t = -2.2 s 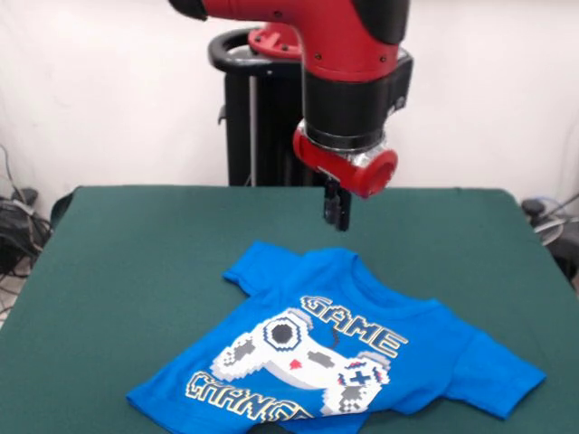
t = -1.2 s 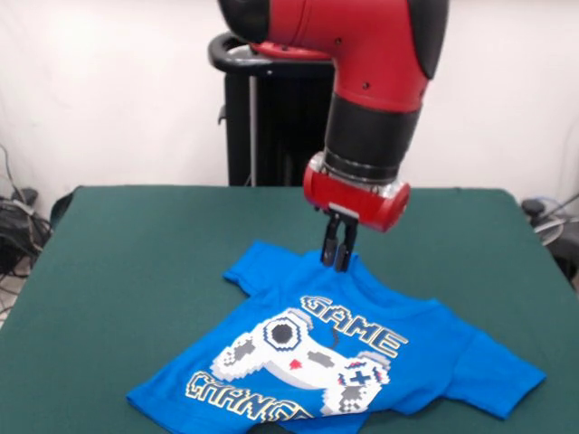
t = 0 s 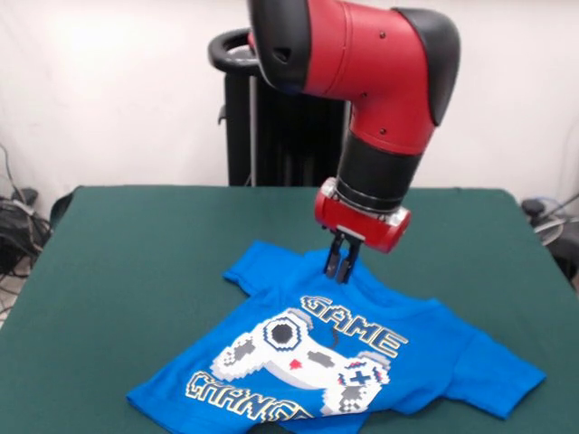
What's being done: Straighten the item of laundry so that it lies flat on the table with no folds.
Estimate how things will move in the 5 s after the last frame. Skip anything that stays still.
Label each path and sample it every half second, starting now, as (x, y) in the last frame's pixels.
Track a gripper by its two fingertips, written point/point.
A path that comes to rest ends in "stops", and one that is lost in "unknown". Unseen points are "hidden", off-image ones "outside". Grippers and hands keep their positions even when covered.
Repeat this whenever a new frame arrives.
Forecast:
gripper: (338, 278)/(338, 278) (325, 277)/(325, 277) (301, 261)/(301, 261) (304, 248)/(304, 248) (276, 239)/(276, 239) (277, 247)/(277, 247) (281, 251)/(281, 251) (281, 246)/(281, 246) (277, 245)/(277, 245) (270, 251)/(270, 251) (255, 249)/(255, 249)

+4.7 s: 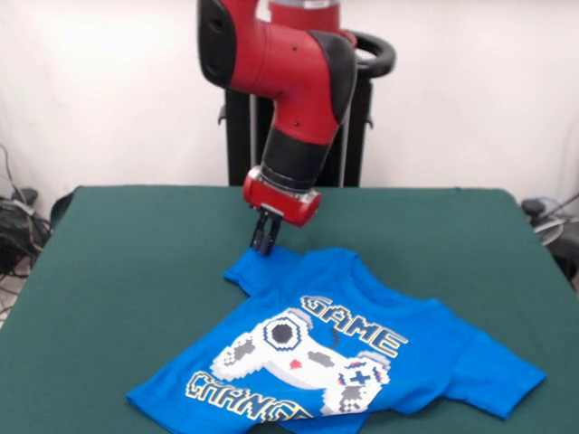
gripper: (262, 250)/(262, 250) (255, 249)/(255, 249) (258, 257)/(258, 257) (273, 264)/(273, 264) (284, 265)/(284, 265) (282, 264)/(282, 264) (271, 247)/(271, 247) (241, 227)/(241, 227) (223, 228)/(223, 228) (225, 250)/(225, 250) (264, 270)/(264, 270)

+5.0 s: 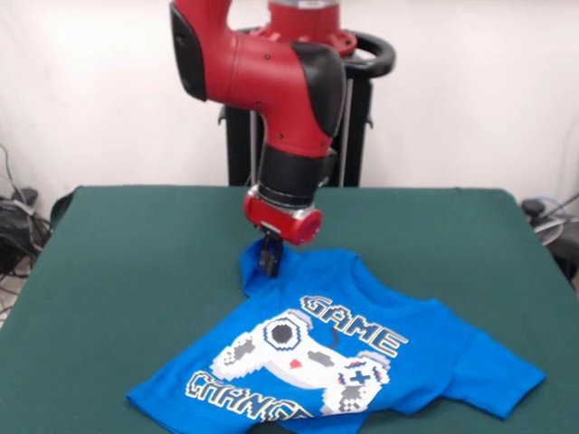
gripper: (264, 270)/(264, 270) (285, 276)/(285, 276) (295, 276)/(295, 276) (295, 276)/(295, 276) (296, 272)/(296, 272) (298, 262)/(298, 262) (298, 259)/(298, 259) (287, 253)/(287, 253) (273, 248)/(273, 248) (258, 254)/(258, 254) (260, 254)/(260, 254)

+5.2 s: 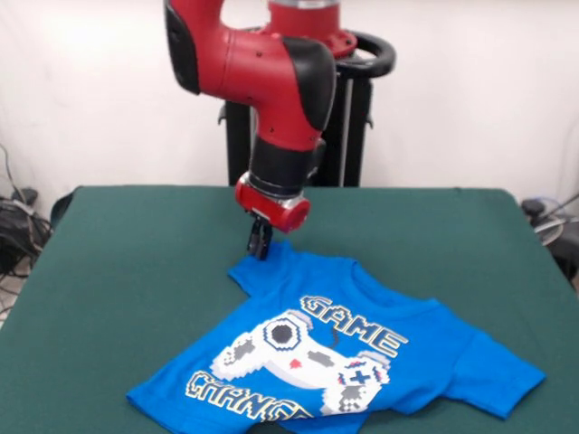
gripper: (260, 254)/(260, 254) (271, 253)/(271, 253) (250, 242)/(250, 242) (206, 227)/(206, 227) (189, 222)/(189, 222) (176, 223)/(176, 223) (197, 228)/(197, 228) (238, 246)/(238, 246) (276, 260)/(276, 260) (302, 265)/(302, 265) (298, 264)/(298, 264)

